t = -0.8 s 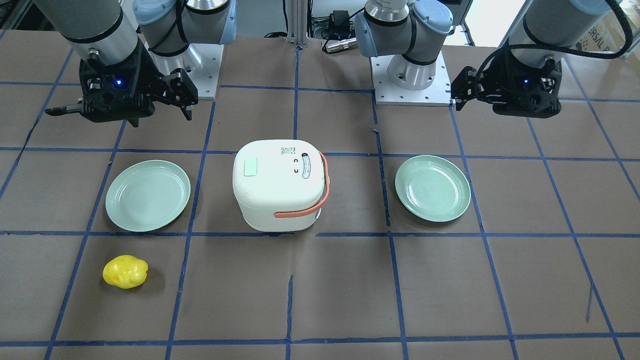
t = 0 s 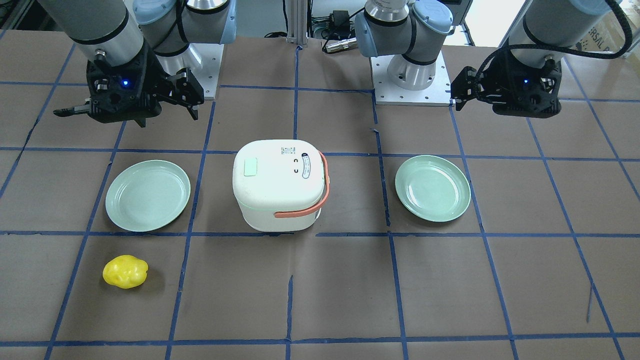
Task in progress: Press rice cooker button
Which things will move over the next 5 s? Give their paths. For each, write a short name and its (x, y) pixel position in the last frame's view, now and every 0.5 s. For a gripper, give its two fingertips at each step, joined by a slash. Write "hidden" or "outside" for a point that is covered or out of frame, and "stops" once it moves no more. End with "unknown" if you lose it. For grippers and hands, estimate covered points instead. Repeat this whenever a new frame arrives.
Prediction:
white rice cooker lid: (279, 172) (279, 172) (279, 172) (279, 172) (279, 172) (279, 172) (279, 170) (280, 168) (282, 163) (307, 150) (319, 145)
robot's right gripper: (195, 117)/(147, 123) (246, 131)/(203, 137) (248, 143)/(236, 145) (246, 155)/(246, 155) (247, 161)/(247, 161) (248, 166)/(248, 166) (249, 171)/(248, 171) (249, 171)/(248, 171) (240, 158)/(233, 159) (223, 149)/(177, 152) (191, 132)/(140, 134)

